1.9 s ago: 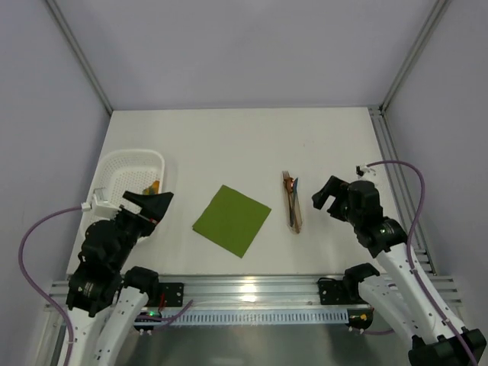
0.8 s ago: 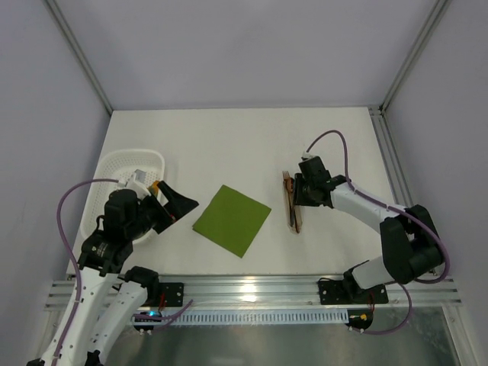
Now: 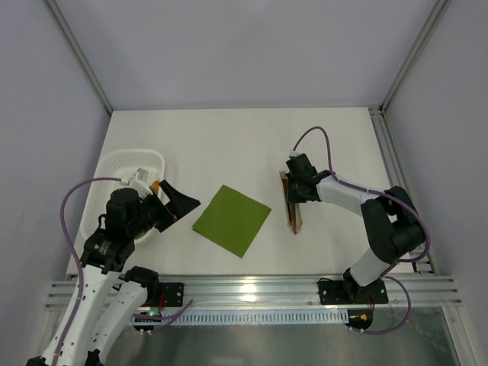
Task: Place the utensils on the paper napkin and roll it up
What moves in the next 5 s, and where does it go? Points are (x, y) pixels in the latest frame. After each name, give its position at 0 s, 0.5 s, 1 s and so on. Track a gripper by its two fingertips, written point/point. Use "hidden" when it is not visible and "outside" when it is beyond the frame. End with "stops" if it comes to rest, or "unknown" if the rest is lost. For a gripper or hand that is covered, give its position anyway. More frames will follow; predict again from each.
copper spoon: (292, 204) (292, 204) (257, 197) (230, 204) (229, 205) (227, 207) stops
robot's left gripper: (183, 214)/(199, 201) (183, 214)/(199, 201) (176, 216)/(192, 201) (172, 221)/(189, 205) (172, 220)/(189, 204) (172, 220)/(189, 204) (173, 220)/(189, 204) (173, 220)/(189, 204) (178, 220)/(194, 205) (181, 219)/(196, 204) (182, 219)/(198, 204)
robot's right gripper: (290, 200)/(291, 200) (291, 198)/(291, 198) (260, 187)/(260, 187) (227, 196)/(227, 196) (227, 198)/(227, 198) (226, 200)/(226, 200) (225, 201)/(225, 201) (222, 201)/(230, 199) (281, 187)/(282, 187) (289, 195)/(291, 195) (288, 196)/(289, 196)

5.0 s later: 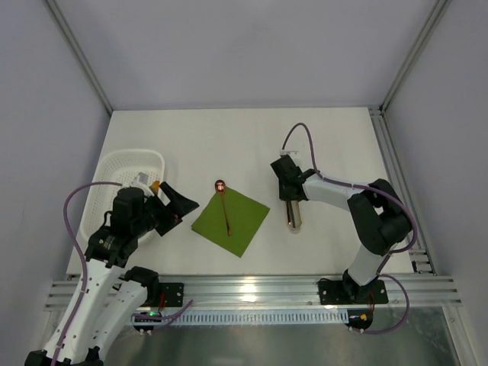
copper fork: (287, 197) (288, 197) (277, 182) (242, 199) (224, 204) (224, 204) (225, 204) (227, 204) (230, 206) stops
robot's right gripper: (287, 196)/(289, 196) (290, 195)/(290, 195) (277, 183)/(277, 183) (239, 198)/(239, 198) (224, 203)/(224, 203) (224, 203)/(224, 203) (225, 202)/(225, 202) (228, 203)/(228, 203) (229, 205)/(231, 206) (231, 202)/(234, 203) (233, 200)/(237, 200)

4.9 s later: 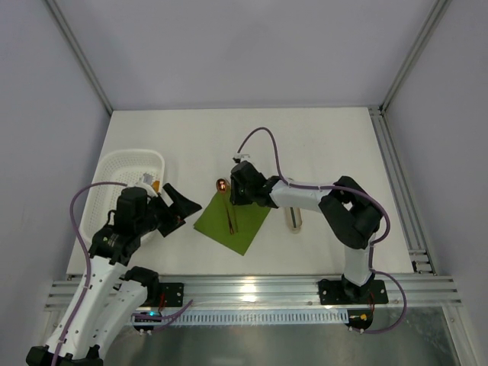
robot's right gripper: (232, 200)/(236, 199) (236, 202)/(240, 201) (234, 203)/(238, 203) (230, 201)/(234, 200) (231, 203)/(233, 202) (234, 203)/(234, 203) (226, 201)/(226, 201) (225, 203)/(226, 203) (226, 203)/(228, 203) (240, 195)/(243, 195) (286, 190)/(292, 190)

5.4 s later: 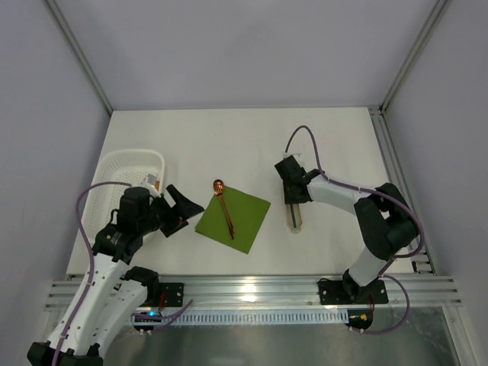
blue knife: (292, 202) (274, 201) (255, 200) (239, 204) (235, 205) (231, 206) stops
robot's left gripper: (188, 222)/(203, 208) (188, 222)/(203, 208) (186, 224)/(202, 210) (187, 226)/(203, 212) (191, 225)/(207, 211) (191, 225)/(207, 212) (200, 227)/(214, 217) (212, 225)/(218, 220) (213, 228)/(218, 225) (211, 233)/(215, 230) (211, 233)/(215, 230)
robot's right gripper: (291, 200)/(297, 199) (293, 199)/(293, 199) (286, 182)/(286, 182) (236, 198)/(236, 198) (229, 200)/(230, 200) (229, 201)/(229, 201) (227, 202)/(233, 201) (248, 228)/(253, 226) (246, 249)/(252, 247) (244, 250)/(250, 248) (236, 247)/(242, 245)

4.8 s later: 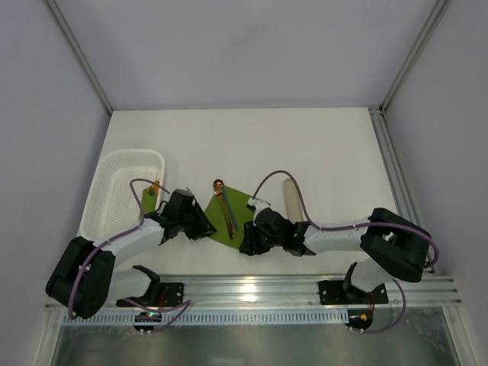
robot's left gripper: (211, 233)/(215, 230) (211, 233)/(215, 230) (211, 233)/(215, 230) (211, 232)/(213, 231) (211, 231)/(211, 231) (211, 232)/(211, 232) (211, 232)/(211, 232) (211, 232)/(211, 232) (212, 232)/(212, 232) (224, 237)/(224, 237) (235, 237)/(235, 237)
robot's right gripper: (240, 250)/(246, 248) (239, 244)/(243, 243) (246, 245)/(247, 245) (243, 245)/(248, 243) (251, 248)/(257, 246) (246, 249)/(252, 248) (249, 248)/(251, 248) (246, 244)/(246, 244) (243, 239)/(243, 239) (245, 230)/(245, 230) (245, 228)/(245, 228)

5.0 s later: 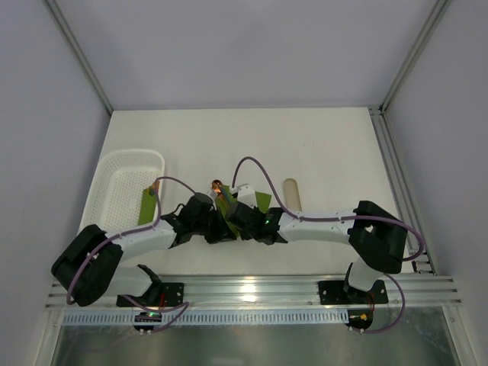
green paper napkin: (236, 212) (236, 211) (236, 211) (236, 211) (235, 211) (235, 211) (234, 211) (233, 212) (229, 213) (226, 216) (226, 217)
robot's left gripper: (236, 237)/(236, 237) (238, 235)/(238, 235) (238, 234)/(238, 234) (238, 234)/(238, 234) (238, 234)/(238, 234) (240, 227)/(240, 227) (240, 225)/(240, 225) (237, 227)/(237, 227) (225, 222)/(225, 222) (225, 227)/(225, 227) (229, 230)/(229, 230)
robot's right gripper: (245, 228)/(245, 228) (243, 226)/(246, 225) (247, 223)/(255, 220) (246, 222)/(246, 222) (244, 224)/(244, 224) (244, 221)/(244, 221) (245, 218)/(245, 218) (245, 220)/(245, 220) (239, 227)/(239, 227) (235, 231)/(235, 231) (237, 231)/(238, 231)

